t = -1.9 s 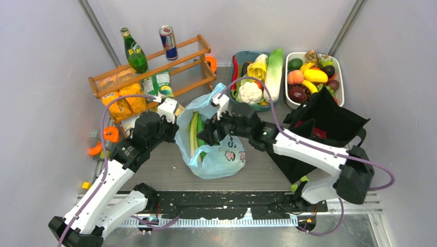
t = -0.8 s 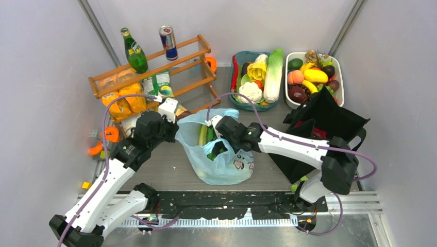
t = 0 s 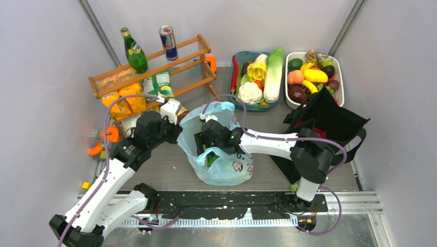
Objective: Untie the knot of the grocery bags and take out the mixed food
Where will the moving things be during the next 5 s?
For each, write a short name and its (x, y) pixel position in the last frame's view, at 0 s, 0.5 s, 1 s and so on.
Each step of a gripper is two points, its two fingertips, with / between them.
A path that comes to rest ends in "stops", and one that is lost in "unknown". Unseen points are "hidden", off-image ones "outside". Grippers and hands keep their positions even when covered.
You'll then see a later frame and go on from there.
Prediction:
light blue plastic bag: (216, 144) (212, 143) (210, 142) (211, 142) (211, 144) (210, 145) (212, 143) (215, 132) (215, 120) (217, 125) (217, 133)
celery stalk: hidden hidden (197, 139) (199, 138) (198, 139) (195, 139) (196, 138) (205, 127) (214, 116) (214, 121) (215, 127)
green leafy lettuce: (214, 158) hidden hidden hidden hidden hidden (212, 156) (218, 145) (229, 131) hidden hidden
light green cucumber: hidden hidden hidden (206, 133) hidden hidden (201, 136) hidden (213, 118) (210, 123) (212, 134)
robot's right gripper: (198, 154)/(213, 148) (194, 153)/(208, 150) (198, 149)/(198, 148) (199, 139)/(202, 139) (191, 153)/(202, 151) (186, 152)/(199, 151) (196, 150)/(198, 149) (205, 130)/(208, 129) (219, 115)/(223, 114) (216, 127)/(220, 125) (218, 144)/(222, 141)

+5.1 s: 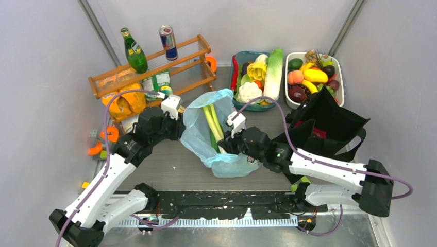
celery stalk: (215, 128) (218, 130) (218, 129) (218, 130) (214, 132) (221, 124) (229, 100) (234, 81) (237, 66) (238, 68) (239, 72)
robot's left gripper: (180, 124)/(185, 126) (184, 107)/(202, 115) (182, 103)/(200, 111) (189, 102)/(191, 102) (191, 91)/(192, 91) (194, 97)/(195, 97) (194, 110)/(194, 110) (180, 113)/(181, 113) stops
robot's right gripper: (220, 142)/(223, 139) (223, 142)/(226, 139) (223, 142)/(226, 139) (224, 144)/(227, 141) (224, 152)/(227, 149) (232, 145)/(234, 141) (228, 128)/(232, 123) (244, 85)/(249, 83) (241, 72)/(246, 71) (235, 77)/(239, 76) (238, 75)/(242, 75)

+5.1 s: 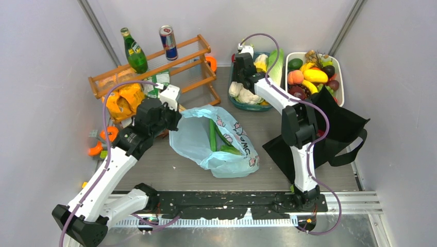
light blue plastic bag: (214, 142) (214, 142) (214, 143) (214, 143) (214, 143) (214, 143) (216, 145) (217, 147) (218, 149) (218, 148) (222, 147)
green leafy lettuce: (230, 151) (230, 151) (230, 152) (230, 153) (231, 154) hidden hidden hidden (227, 164) (222, 147) (213, 132)
light green cucumber: (212, 135) (212, 135) (211, 136) (210, 136) (210, 137) (210, 138) (210, 140) (210, 142) (210, 144) (211, 143) (215, 149)
dark green curved cucumber: (223, 136) (223, 136) (222, 137) (221, 138) (221, 139) hidden hidden hidden hidden hidden (231, 149)
robot's right gripper: (237, 75)/(243, 75) (236, 76)/(253, 75) (238, 75)/(256, 74) (231, 124)/(242, 114) (203, 150)/(211, 140) (213, 149)/(228, 141) (220, 168)/(234, 154) (223, 177)/(234, 161) (228, 166)/(229, 165) (228, 140)/(229, 140) (220, 122)/(221, 122)

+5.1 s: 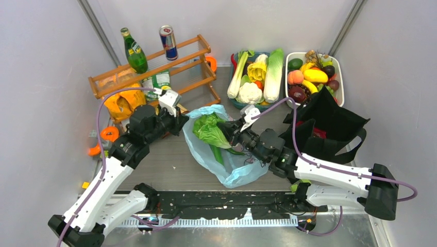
light blue plastic bag: (223, 147) (222, 148) (218, 149) (215, 148) (214, 149) (214, 149) (214, 149) (214, 148) (214, 149) (219, 145) (230, 139)
green leafy lettuce: (212, 130) (217, 130) (243, 102) (257, 74) (250, 64) (250, 67) stops
light green cucumber: (216, 149) (216, 152) (213, 149) (208, 147) (207, 145) (207, 145) (207, 144) (207, 144) (207, 144) (217, 137) (238, 121)
dark green curved cucumber: (231, 149) (230, 149) (226, 147) (222, 146) (221, 145) (221, 145) (221, 145) (221, 145) (220, 145) (227, 137) (244, 120)
robot's left gripper: (188, 117)/(189, 117) (182, 115)/(182, 115) (171, 115)/(172, 116) (169, 118)/(170, 118) (171, 119)/(172, 119) (172, 119)/(173, 120) (174, 120)/(175, 120) (176, 120)/(176, 120) (176, 120)/(176, 120) (176, 120)/(176, 120) (184, 133)/(185, 134)
robot's right gripper: (219, 123)/(220, 122) (218, 130)/(219, 128) (259, 96)/(260, 95) (261, 73)/(262, 73) (253, 54)/(254, 54) (252, 56)/(259, 57) (245, 55)/(264, 55) (237, 64)/(259, 59) (224, 141)/(237, 128) (237, 129)/(237, 129) (239, 117)/(240, 116)

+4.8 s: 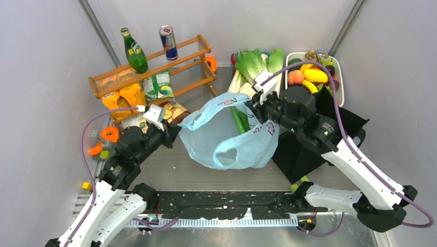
light blue plastic bag: (230, 133) (229, 151) (226, 153) (226, 153) (227, 152) (227, 154) (225, 141) (225, 136) stops
light green cucumber: (238, 121) hidden (242, 150) (241, 149) hidden hidden hidden hidden hidden (218, 129) (219, 132)
robot's left gripper: (181, 125)/(182, 125) (179, 136)/(193, 143) (187, 126)/(201, 141) (195, 131)/(209, 146) (204, 139)/(204, 139) (202, 137)/(202, 137) (199, 136)/(199, 136) stops
robot's right gripper: (245, 104)/(246, 103) (234, 146)/(235, 146) (231, 144)/(231, 143) (232, 142)/(232, 141) (227, 149)/(236, 133) (207, 165)/(215, 151) (227, 147)/(240, 139) (223, 140)/(236, 131) (213, 135)/(225, 125) (218, 131)/(230, 123) (221, 132)/(228, 127)

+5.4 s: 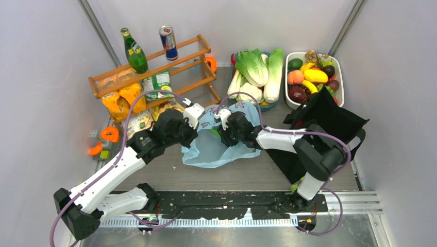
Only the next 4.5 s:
light blue plastic bag: (222, 136) (223, 139) (226, 139) (223, 145) (208, 149) (204, 150) stops
light green cucumber: (220, 134) (216, 140) (211, 133) (212, 119) (230, 79) (259, 60) (272, 59) (275, 60) (271, 64) (272, 68)
robot's left gripper: (197, 134)/(197, 134) (184, 128)/(184, 128) (191, 130)/(192, 130) (189, 130)/(189, 130) (167, 127)/(168, 127) (162, 133)/(163, 133) stops
robot's right gripper: (223, 141)/(228, 136) (227, 152)/(231, 146) (221, 146)/(224, 140) (212, 134)/(214, 126) (231, 92)/(238, 87) (256, 74)/(263, 75) (270, 58)/(277, 60) (273, 66)/(280, 67) (268, 68)/(276, 67) (265, 68)/(280, 66)

